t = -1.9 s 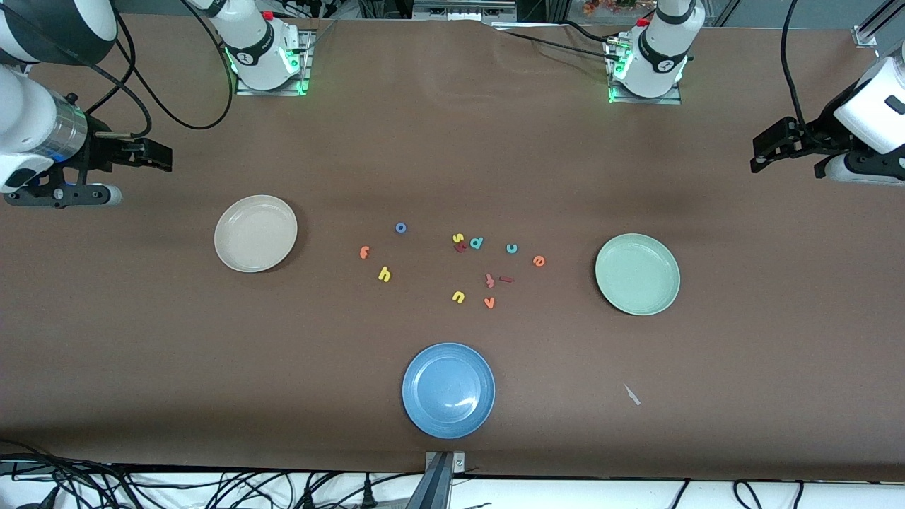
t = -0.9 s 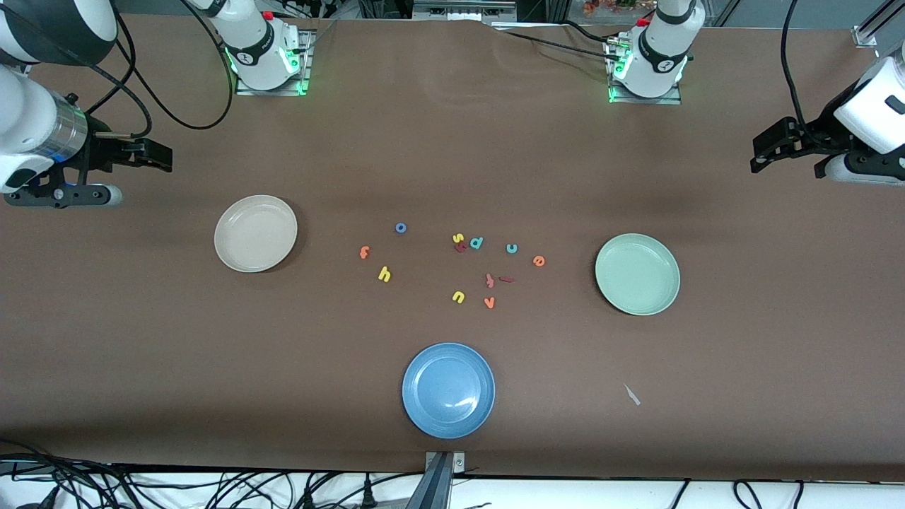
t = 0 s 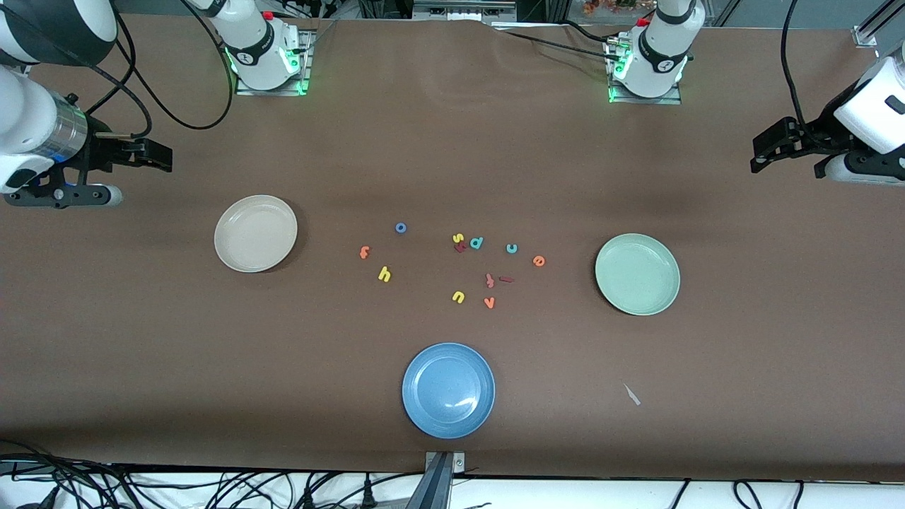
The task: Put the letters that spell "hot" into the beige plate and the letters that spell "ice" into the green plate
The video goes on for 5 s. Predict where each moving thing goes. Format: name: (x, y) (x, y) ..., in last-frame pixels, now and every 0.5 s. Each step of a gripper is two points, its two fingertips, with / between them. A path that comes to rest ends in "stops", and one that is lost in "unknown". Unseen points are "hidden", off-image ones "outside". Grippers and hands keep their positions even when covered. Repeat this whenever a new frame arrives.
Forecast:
orange letter t: (365, 252) (365, 252) (365, 252) (365, 252) (365, 252) (365, 252) (365, 252) (365, 252) (365, 252) (324, 244) (278, 235)
robot's left gripper: (752, 168)/(810, 173) (752, 168)/(810, 173) (738, 172)/(795, 178) (635, 180)/(683, 196) (560, 222)/(601, 240) (533, 240)/(570, 255) (510, 244)/(535, 249) (494, 247)/(518, 251) (497, 243)/(519, 247) (498, 245)/(518, 248) (505, 248)/(514, 249)
robot's right gripper: (114, 167)/(168, 167) (114, 167)/(168, 167) (141, 170)/(192, 168) (253, 200)/(299, 203) (306, 239)/(344, 248) (338, 244)/(372, 254) (345, 245)/(377, 254) (359, 247)/(375, 252) (364, 249)/(371, 251) (307, 245)/(315, 246) (263, 226)/(273, 226)

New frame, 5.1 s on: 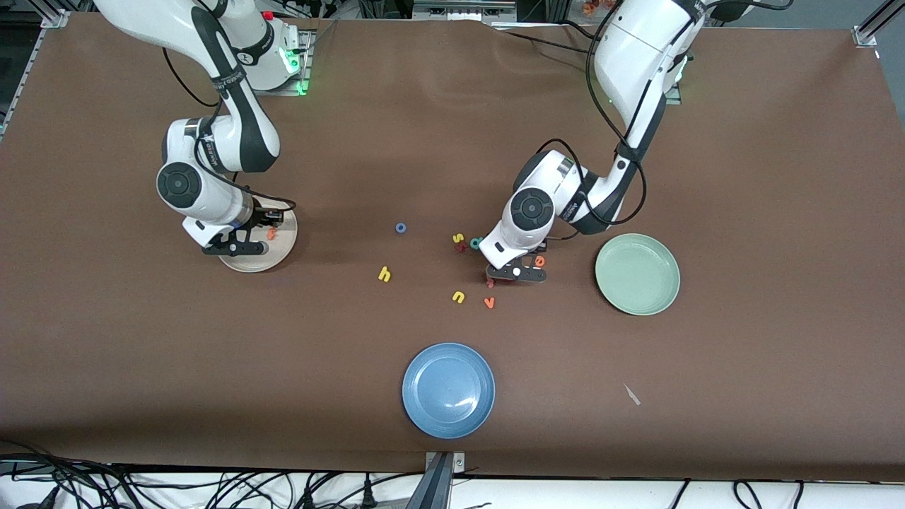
yellow letter h: (385, 274) (385, 274) (385, 274) (385, 274) hidden hidden hidden hidden hidden (264, 240) (264, 240)
robot's left gripper: (506, 248)/(516, 249) (549, 256)/(559, 258) (607, 272)/(617, 275) (601, 263)/(625, 269) (555, 246)/(590, 262) (535, 245)/(561, 262) (529, 252)/(550, 267) (529, 252)/(547, 265) (539, 257)/(547, 263) (595, 257)/(605, 262) (630, 253)/(639, 259)
robot's right gripper: (262, 224)/(274, 224) (262, 229)/(299, 233) (323, 244)/(357, 256) (364, 259)/(396, 274) (369, 266)/(401, 281) (370, 270)/(398, 284) (381, 275)/(391, 280) (369, 269)/(379, 272) (283, 255)/(293, 256) (253, 237)/(264, 237) (266, 229)/(300, 234)

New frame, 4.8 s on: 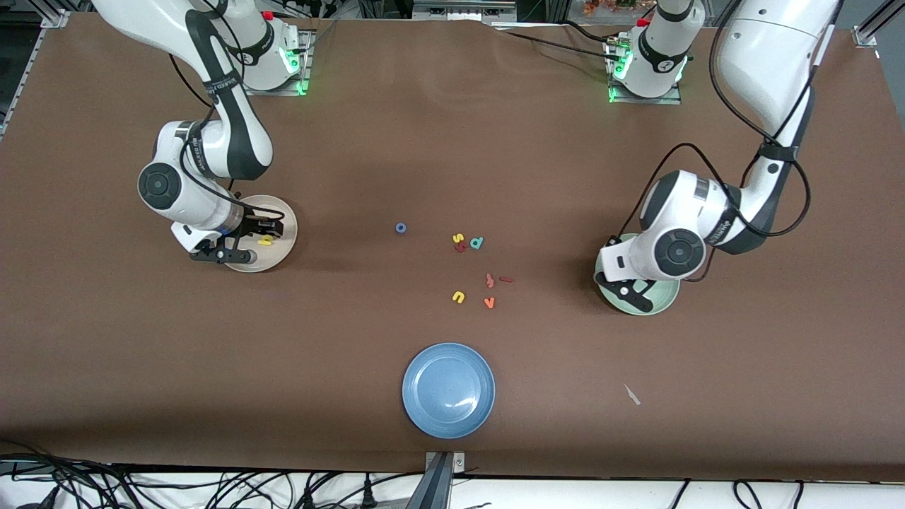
robot's left gripper: (621, 255)/(630, 261) (618, 248)/(636, 260) (581, 240)/(612, 265) (528, 232)/(555, 262) (516, 248)/(532, 283) (507, 259)/(515, 290) (503, 264)/(507, 289) (502, 270)/(504, 284) (507, 279)/(508, 282) (566, 278)/(567, 281) (614, 267)/(615, 270)
robot's right gripper: (253, 233)/(278, 234) (308, 224)/(342, 234) (364, 225)/(395, 239) (378, 223)/(409, 235) (384, 225)/(413, 236) (392, 228)/(410, 235) (395, 228)/(408, 233) (397, 229)/(406, 232) (385, 233)/(395, 235) (312, 242)/(323, 243) (251, 234)/(263, 233)

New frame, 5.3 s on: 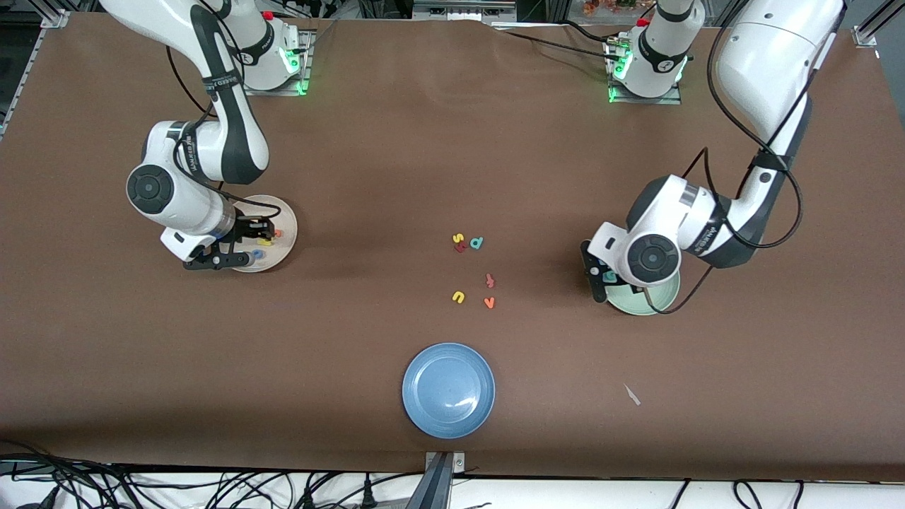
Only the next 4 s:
robot's left gripper: (626, 260)/(627, 263) (640, 258)/(641, 261) (644, 250)/(653, 275) (632, 239)/(649, 275) (635, 215)/(668, 249) (704, 222)/(755, 247) (744, 197)/(803, 203) (737, 181)/(794, 185) (747, 181)/(803, 183)
robot's right gripper: (241, 239)/(268, 237) (236, 237)/(276, 241) (240, 244)/(280, 252) (186, 237)/(228, 244) (128, 200)/(181, 198) (95, 169)/(148, 169) (103, 170)/(155, 173) (115, 172)/(166, 174) (115, 171)/(166, 173)

